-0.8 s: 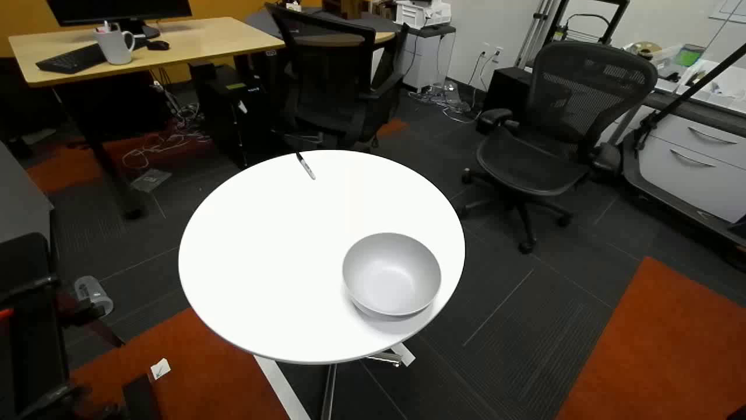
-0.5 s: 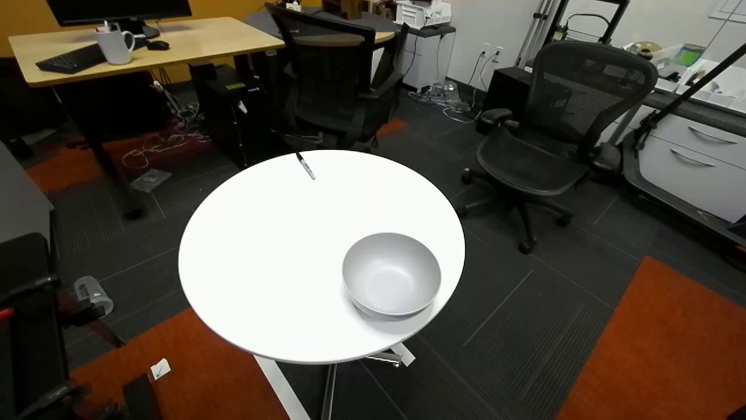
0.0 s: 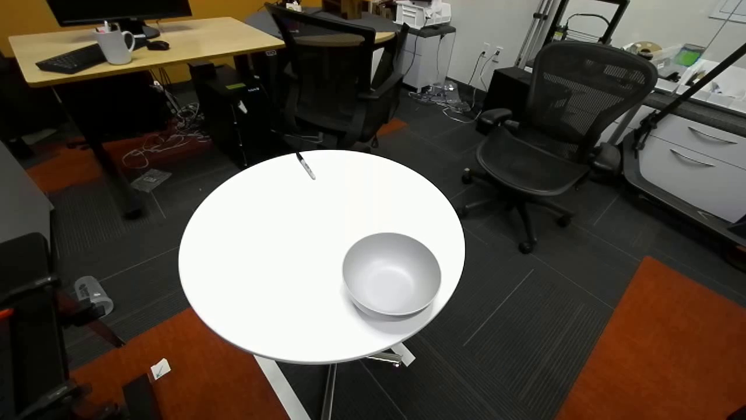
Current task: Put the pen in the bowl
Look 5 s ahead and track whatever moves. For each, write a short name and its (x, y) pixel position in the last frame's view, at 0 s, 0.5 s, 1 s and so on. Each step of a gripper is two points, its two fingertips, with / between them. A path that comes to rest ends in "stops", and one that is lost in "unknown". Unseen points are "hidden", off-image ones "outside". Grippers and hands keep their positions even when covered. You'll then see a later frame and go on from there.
gripper: (1, 69)/(3, 65) (196, 68)/(156, 75) (263, 75)/(217, 84) (271, 88)/(229, 99) (278, 84)/(238, 97) (293, 105)/(260, 122) (299, 120)/(268, 135) (303, 124)/(273, 139) (309, 135)/(279, 149) (312, 146)/(282, 159) (314, 154)/(284, 166)

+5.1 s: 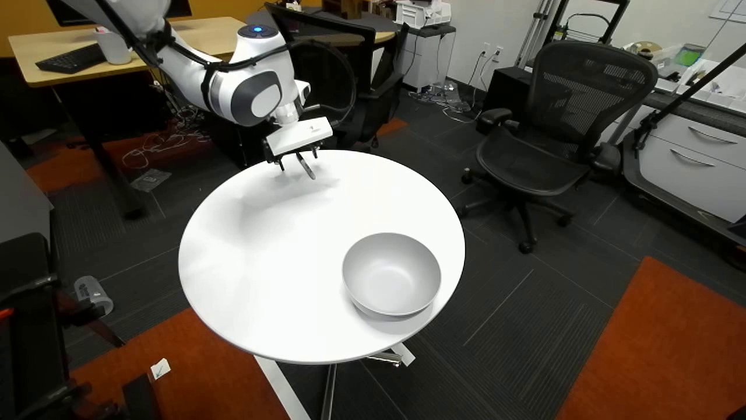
gray marker pen with black cap: (305, 165) (305, 165) (308, 159) (312, 152) (327, 125) (342, 143) (356, 184) (366, 210) (382, 235) (399, 246) (384, 285)
gripper: (314, 156)/(284, 168) (310, 162)/(292, 168) (304, 165)/(300, 167) (316, 151)/(312, 153) (331, 119)/(326, 121) (349, 139)/(343, 142) (363, 178)/(357, 179) (371, 208)/(365, 207) (387, 234)/(381, 233) (409, 236)/(403, 234) (415, 241)/(393, 230)

